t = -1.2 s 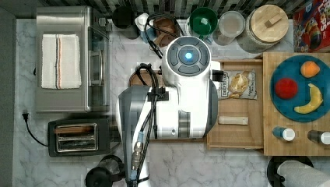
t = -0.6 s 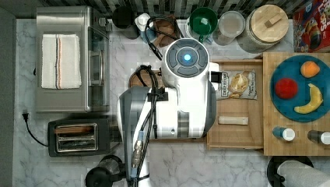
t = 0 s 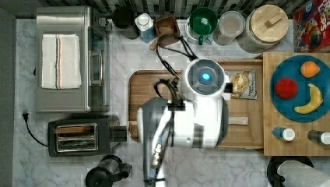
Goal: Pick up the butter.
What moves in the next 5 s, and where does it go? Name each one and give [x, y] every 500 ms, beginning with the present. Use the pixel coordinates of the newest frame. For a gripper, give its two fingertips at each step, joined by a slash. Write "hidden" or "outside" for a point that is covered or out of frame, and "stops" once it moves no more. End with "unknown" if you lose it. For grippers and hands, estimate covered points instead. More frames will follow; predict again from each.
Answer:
gripper: [192, 97]/[189, 94] [223, 105]/[220, 101] [251, 116]/[248, 109] [253, 126]/[248, 103] [250, 127]/[245, 103] [251, 126]/[248, 103] [244, 125]/[243, 103] [240, 130]/[239, 109] [245, 127]/[245, 113] [244, 122]/[244, 117] [238, 123]/[237, 119]

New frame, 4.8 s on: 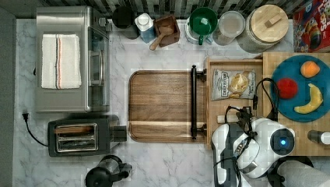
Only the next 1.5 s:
wrapped stick of butter: [232, 118] hidden [236, 118] [238, 123]
gripper: [243, 121]/[243, 117] [237, 125]/[236, 121] [247, 119]/[246, 115] [247, 123]/[247, 118]

